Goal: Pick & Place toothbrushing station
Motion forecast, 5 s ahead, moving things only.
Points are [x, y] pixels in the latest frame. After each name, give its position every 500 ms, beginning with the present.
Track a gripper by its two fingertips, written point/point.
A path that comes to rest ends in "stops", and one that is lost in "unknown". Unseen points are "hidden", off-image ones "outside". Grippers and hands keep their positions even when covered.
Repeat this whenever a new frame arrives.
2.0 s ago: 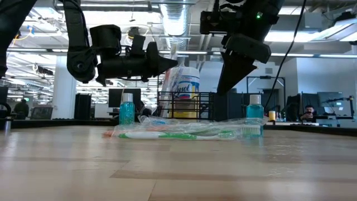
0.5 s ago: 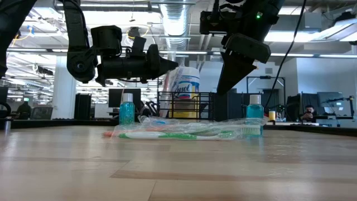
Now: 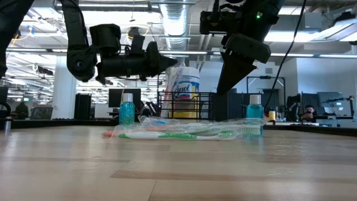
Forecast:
robot's left gripper: [175, 63]/[177, 61] [166, 45]/[168, 42] [168, 33]/[169, 29] [170, 35]/[169, 29] [157, 44]/[154, 37] [143, 60]/[140, 53] [144, 62]/[141, 56] [140, 58]/[137, 52] [136, 56]/[133, 49] stops
robot's right gripper: [219, 94]/[219, 91] [219, 94]/[219, 91] [219, 94]/[219, 91] [219, 94]/[219, 91] [218, 94]/[219, 92] [215, 94]/[216, 92] [213, 92]/[211, 92] [240, 102]/[237, 102] [257, 122]/[253, 120] [252, 130]/[249, 128] [249, 134]/[246, 132]

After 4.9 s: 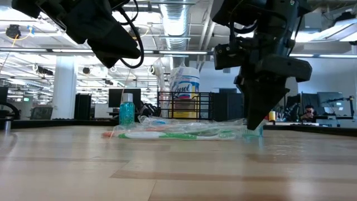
wrapped green toothbrush with pale bristles: [204, 133] [204, 134] [205, 125] [202, 103] [186, 66] [173, 41] [154, 21] [141, 9] [129, 2] [117, 1] [108, 4]
wrapped green toothbrush with green bristles: [177, 136] [170, 138] [163, 141] stops
robot's left gripper: [138, 55]/[135, 48] [140, 52]/[136, 45] [140, 52]/[136, 45] [146, 45]/[144, 37] [169, 35]/[169, 27] [176, 39]/[176, 30] [174, 31]/[174, 21] [170, 19]/[170, 8] [165, 13]/[165, 1] [158, 5]/outside [155, 3]/[155, 1]
robot's right gripper: [250, 129]/[247, 127] [254, 149]/[253, 148] [250, 131]/[250, 130] [250, 105]/[249, 104] [236, 70]/[236, 70] [225, 52]/[224, 52] [203, 38]/[203, 38] [191, 28]/[190, 27] [174, 27]/[174, 26] [167, 22]/[167, 21] [168, 23]/[167, 20]

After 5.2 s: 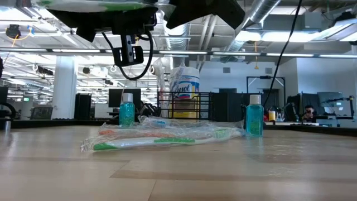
wrapped green toothbrush with pale bristles: [105, 6] [119, 17] [139, 36] [151, 26] [157, 29] [152, 36] [160, 55] [164, 58] [166, 59] [164, 57] [166, 68]
robot's left gripper: [154, 4]/[154, 3] [159, 14]/[159, 13] [170, 24]/[170, 23] [173, 9]/[173, 8] [163, 11]/[163, 10] [157, 21]/[157, 21] [163, 40]/[163, 39] [168, 43]/[168, 42] [169, 41]/[169, 41] [168, 37]/[168, 36] [170, 50]/[171, 50]
robot's right gripper: [169, 27]/[167, 21] [181, 28]/[178, 15] [206, 35]/[205, 26] [216, 40]/[216, 32] [216, 39]/[217, 32] [215, 38]/[216, 32] [215, 39]/[216, 33] [214, 42]/[216, 36] stops

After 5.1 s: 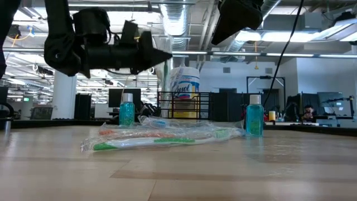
wrapped green toothbrush with pale bristles: [166, 71] [167, 76] [167, 81] [167, 86] stops
robot's left gripper: [172, 57]/[172, 57] [174, 71]/[174, 71] [173, 74]/[174, 74] [173, 75]/[174, 74] [172, 72]/[176, 70] [171, 71]/[175, 69] [169, 64]/[174, 60] [168, 67]/[174, 62] [169, 56]/[174, 50] [170, 51]/[172, 45] [168, 38]/[168, 30]
robot's right gripper: [213, 42]/[215, 37] [213, 42]/[215, 37] [213, 42]/[214, 37] [212, 42]/[214, 37] [212, 42]/[214, 37] [212, 42]/[213, 36] [212, 42]/[213, 37] [212, 42]/[213, 37] [212, 42]/[213, 37] [213, 49]/[214, 45] [229, 99]/[221, 96]

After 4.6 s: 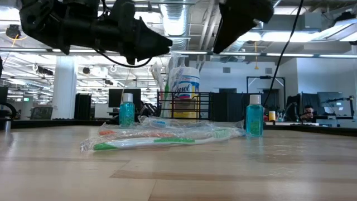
wrapped green toothbrush with green bristles: [162, 141] [162, 141] [162, 141] [162, 141] [168, 141] [171, 141] [183, 140] [189, 140] [189, 140] [188, 132] [179, 105]
robot's left gripper: [170, 49]/[172, 43] [168, 39]/[168, 30] [166, 36]/[164, 25] [166, 37]/[164, 26] [166, 37]/[164, 26] [166, 37]/[163, 27] [166, 37]/[163, 27] [166, 38]/[163, 27] [165, 38]/[163, 28] [165, 38]/[163, 27] [165, 38]/[164, 23]
robot's right gripper: [214, 53]/[215, 49] [231, 104]/[223, 101] [231, 121]/[223, 118] [230, 121]/[222, 119] [237, 145]/[227, 141] [239, 146]/[231, 142] [248, 144]/[240, 140] [260, 145]/[250, 142] [254, 144]/[250, 143] [254, 143]/[251, 143] [240, 108]/[238, 107]

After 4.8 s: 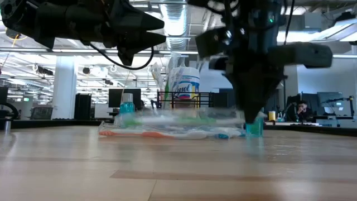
wrapped green toothbrush with green bristles: [185, 119] [166, 76] [146, 32] [132, 11] [124, 2] hidden hidden [92, 1] [98, 9] [99, 6] [98, 1]
robot's left gripper: [166, 38]/[164, 26] [166, 39]/[164, 20] [162, 36]/[160, 14] [156, 31]/[154, 8] [152, 15]/outside [151, 12]/outside [149, 9]/outside [148, 6]/[148, 4] [151, 10]/[151, 9] [152, 6]/[152, 5] outside
robot's right gripper: [248, 122]/[245, 121] [224, 79]/[222, 78] [204, 45]/[203, 43] [182, 24]/[181, 22] [174, 18]/[173, 15] [164, 9]/[163, 6] [159, 7]/[158, 5] [158, 10]/[155, 3] [167, 11]/[163, 2] [181, 15]/[177, 0] [198, 25]/[197, 15]

